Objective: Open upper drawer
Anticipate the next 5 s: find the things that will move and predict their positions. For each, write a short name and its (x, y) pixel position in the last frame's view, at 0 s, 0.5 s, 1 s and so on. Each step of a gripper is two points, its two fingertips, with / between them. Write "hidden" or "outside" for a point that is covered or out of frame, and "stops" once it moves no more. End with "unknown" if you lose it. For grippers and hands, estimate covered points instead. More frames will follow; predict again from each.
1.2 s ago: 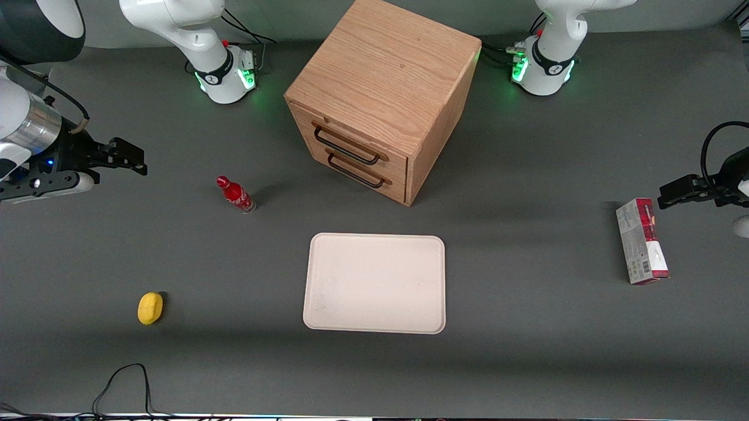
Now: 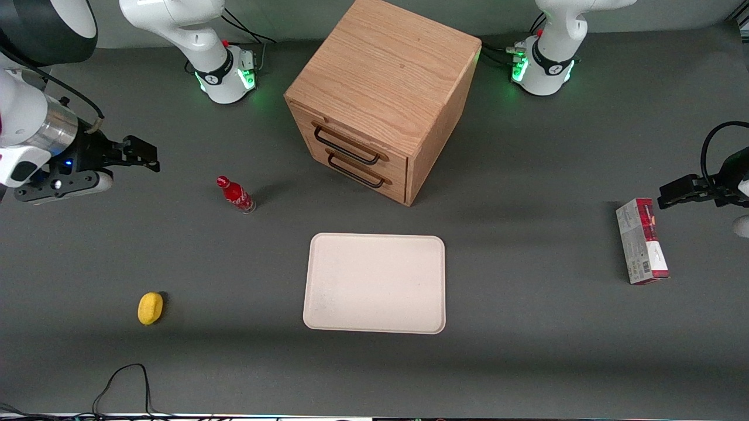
upper wooden drawer: (371, 101) (371, 101) (371, 101) (371, 101) (371, 101) (371, 101) (371, 101) (371, 101) (366, 110) (357, 124) (348, 140)
gripper: (115, 178)/(158, 168) (180, 193)/(218, 178) (253, 201)/(287, 179) (304, 183)/(327, 151) (318, 185)/(339, 153) (331, 181)/(350, 148) (331, 179)/(350, 147) (330, 181)/(347, 150) (321, 192)/(338, 160) (311, 206)/(329, 175) (297, 227)/(316, 196)

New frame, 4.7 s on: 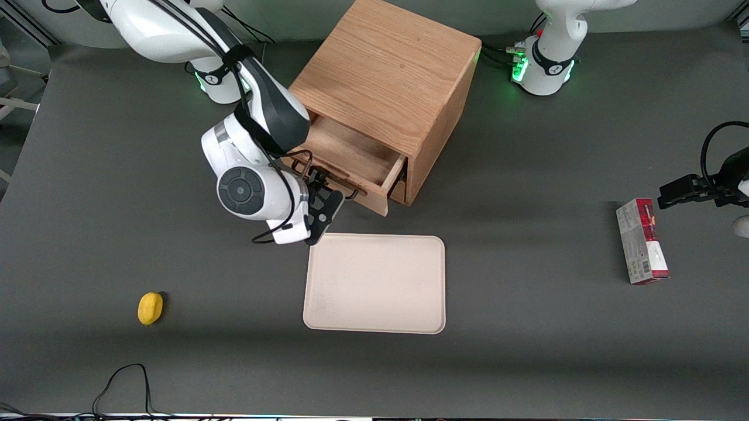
upper wooden drawer: (353, 131) (343, 147) (334, 161) (330, 168) (326, 176) (321, 183) stops
gripper: (305, 215)/(324, 184) (291, 236)/(309, 205) (282, 248)/(301, 217) (279, 256)/(299, 224) (271, 266)/(292, 235) (263, 275)/(285, 244) (254, 282)/(278, 250) (203, 276)/(231, 243) (134, 220)/(173, 204) (102, 189)/(145, 178) (98, 175)/(140, 165)

